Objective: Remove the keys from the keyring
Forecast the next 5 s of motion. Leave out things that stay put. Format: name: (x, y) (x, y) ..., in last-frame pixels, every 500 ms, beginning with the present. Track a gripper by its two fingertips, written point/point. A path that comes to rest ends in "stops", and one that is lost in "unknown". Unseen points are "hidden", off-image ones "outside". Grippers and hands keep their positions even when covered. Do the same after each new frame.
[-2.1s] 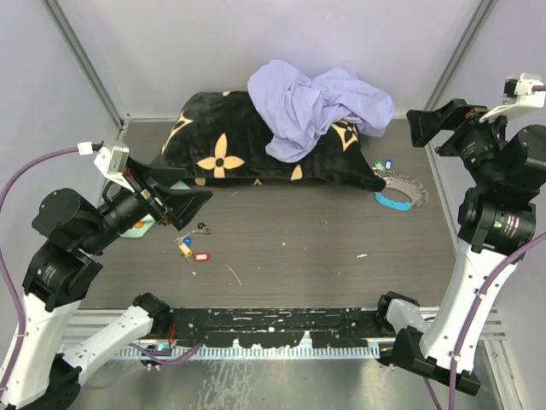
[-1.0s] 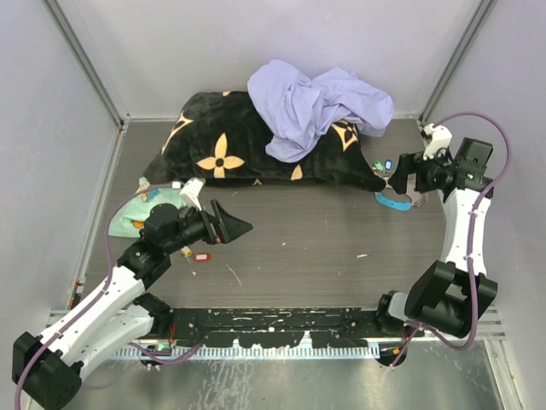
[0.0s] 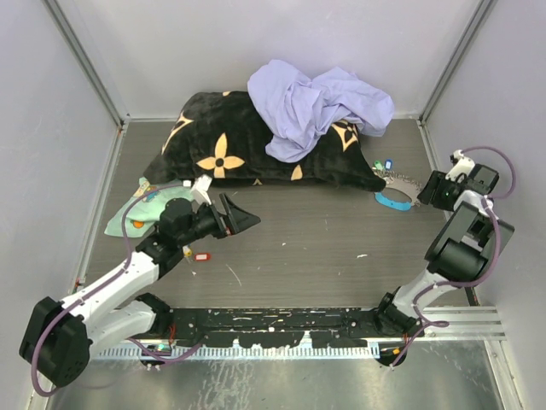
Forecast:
large metal keyring with blue handle: (401, 190) (401, 190) (400, 190) (398, 191) (387, 198) (351, 213) (325, 226) (314, 231) (308, 234) (306, 238) (305, 243)
key with blue tag: (388, 166) (388, 166) (388, 166) hidden hidden (319, 208) (304, 226) (294, 237) (288, 242) (285, 247) (284, 253)
key with green tag: (378, 166) (378, 166) (377, 166) (383, 171) (377, 184) (333, 205) (304, 229) (294, 239) (289, 244) (286, 249) (285, 254)
robot's left gripper: (243, 223)/(258, 218) (246, 220)/(262, 213) (247, 218)/(263, 212) (246, 215)/(261, 211) (235, 222)/(246, 227) (224, 234)/(230, 248) (232, 234)/(239, 246) (256, 240)/(265, 259) (271, 225)/(281, 246) (284, 220)/(282, 240) (290, 218)/(287, 245)
robot's right gripper: (419, 198)/(434, 201) (423, 197)/(433, 200) (420, 196)/(426, 198) (421, 198)/(421, 198) (414, 194)/(414, 194) (366, 194)/(366, 194) (337, 207)/(337, 207) (314, 211)/(314, 211) (310, 218)/(310, 217) (313, 220)/(313, 220) (310, 225)/(310, 224)

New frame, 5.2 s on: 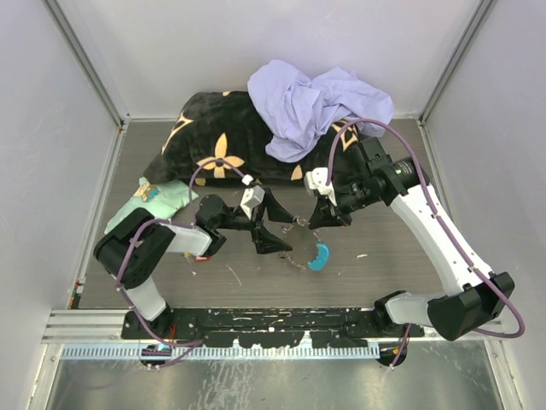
large metal keyring with blue handle: (305, 244) (304, 249) (303, 249) (290, 232) (286, 212) (291, 196) (293, 186) (296, 178) (299, 188) (301, 197) (302, 199)
key with blue tag: (283, 255) (280, 264) hidden (264, 252) (269, 244) (276, 232) (283, 228) (289, 226) (292, 232) (296, 238) (296, 235)
key with green tag: (284, 256) (280, 265) hidden (264, 254) (271, 245) (281, 233) (289, 230) (295, 228) (298, 233) (301, 238) (302, 236)
robot's left gripper: (296, 221)/(292, 246) (305, 238)/(302, 248) (304, 239)/(304, 241) (284, 223)/(285, 225) (279, 209)/(280, 210) (280, 183)/(281, 184) (284, 171)/(285, 173) (279, 174)/(284, 181) (262, 211)/(276, 234) (268, 236)/(279, 262) (280, 229)/(292, 251)
robot's right gripper: (309, 227)/(309, 226) (307, 231)/(307, 230) (309, 236)/(306, 220) (322, 238)/(323, 206) (315, 233)/(318, 209) (304, 222)/(304, 202) (302, 204)/(301, 198) (305, 203)/(305, 202) (309, 209)/(309, 207) (314, 217)/(314, 215) (314, 219)/(314, 216)

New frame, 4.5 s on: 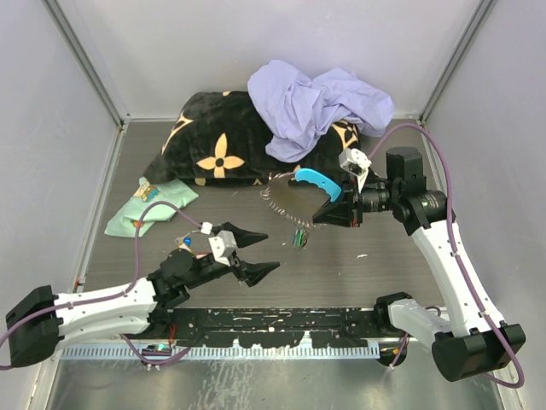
key with blue tag: (296, 238) (296, 235) (296, 232) (298, 231) (298, 231) (297, 230) (296, 230) (297, 230) (294, 228) stops
robot's left gripper: (268, 236)/(279, 262) (281, 229)/(292, 250) (290, 225)/(299, 239) (289, 223)/(299, 235) (289, 224)/(299, 236) (287, 220)/(300, 232) (290, 218)/(303, 230) (290, 216)/(302, 227) (294, 219)/(296, 221) stops

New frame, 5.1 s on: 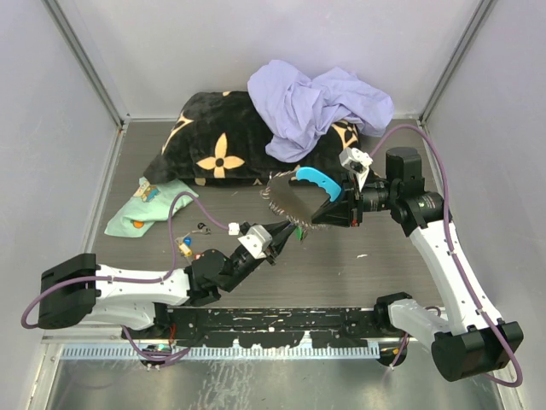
large metal keyring with blue handle: (301, 198) (301, 198) (301, 198) (301, 198) (301, 197) (300, 196) (298, 198) (293, 215) (289, 227) (286, 237) (292, 245)
key with blue tag: (292, 225) (294, 226) (294, 227) (294, 227) (293, 228) (290, 231) (286, 232) (282, 238) (284, 241) (287, 243) (299, 237)
key with green tag: (300, 233) (301, 233) (301, 234) (300, 234) (300, 232) (298, 232) (294, 234) (289, 242) (290, 241) (292, 237) hidden
robot's left gripper: (292, 221)/(296, 224) (293, 222)/(297, 226) (293, 220)/(298, 226) (294, 221)/(297, 224) (295, 225)/(296, 226) (290, 230)/(291, 231) (286, 229)/(287, 230) (282, 233)/(283, 233) (281, 237)/(282, 237) (286, 238)/(287, 237) (302, 235)/(303, 234)
robot's right gripper: (312, 218)/(312, 216) (312, 219)/(312, 217) (312, 219)/(312, 217) (312, 219)/(312, 217) (312, 218)/(312, 216) (310, 217)/(310, 216) (306, 218)/(306, 217) (303, 219)/(306, 214) (310, 222)/(320, 202) (317, 244)/(315, 209) (314, 242)/(310, 217)

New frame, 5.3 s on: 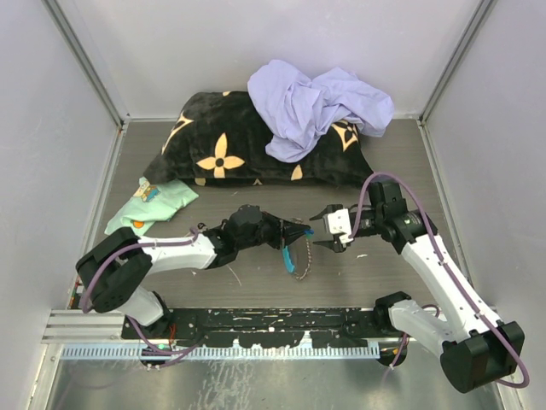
large metal keyring with blue handle: (297, 249) (299, 244) (301, 242) (298, 243) (295, 249) (293, 252) (297, 254) (302, 256) (301, 258) stops
robot's left gripper: (308, 229)/(308, 228) (311, 225)/(311, 224) (310, 225)/(311, 224) (310, 226)/(310, 223) (301, 235)/(300, 223) (272, 228)/(271, 219) (261, 234)/(272, 253) (289, 229)/(295, 249) (305, 229)/(308, 243) (307, 233)/(308, 237) (305, 237)/(305, 238)
robot's right gripper: (313, 242)/(310, 220) (313, 236)/(311, 224) (312, 232)/(311, 227) (311, 229)/(311, 227) (309, 228)/(309, 226) (307, 229)/(307, 228) (305, 228)/(305, 227) (306, 232)/(306, 231) (306, 233)/(305, 232) (305, 233)/(305, 232) (309, 240)/(307, 221)

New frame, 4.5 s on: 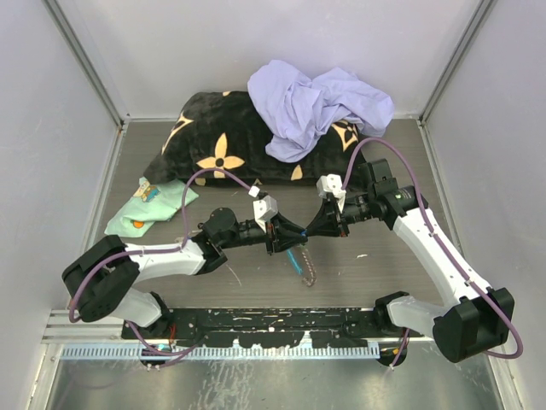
large metal keyring with blue handle: (300, 259) (300, 261) (299, 264) (299, 266) (301, 269) (299, 269) (298, 269) (299, 270) (295, 276) (295, 278) (297, 274)
key with blue tag: (304, 233) (303, 236) (303, 239) (303, 242) (304, 243) (305, 243) (305, 243) (305, 244) (306, 244) (306, 244) (302, 245)
key with green tag: (301, 245) (301, 248) (301, 251) (300, 254) (301, 255) hidden hidden hidden (303, 260) stops
robot's left gripper: (307, 232)/(308, 238) (305, 237)/(306, 238) (298, 241)/(298, 242) (303, 245)/(303, 246) (306, 247)/(306, 248) (307, 247)/(307, 248) (307, 247)/(307, 248) (307, 248)/(306, 249) (309, 248)/(309, 249) (310, 249)/(310, 250) (302, 250)/(302, 251)
robot's right gripper: (305, 233)/(305, 232) (308, 240)/(305, 223) (313, 256)/(308, 230) (307, 259)/(301, 237) (304, 252)/(300, 237) (304, 253)/(301, 245) (304, 257)/(302, 251) (306, 258)/(303, 249) (306, 257)/(303, 251) (305, 257)/(305, 257) (303, 250)/(303, 250)

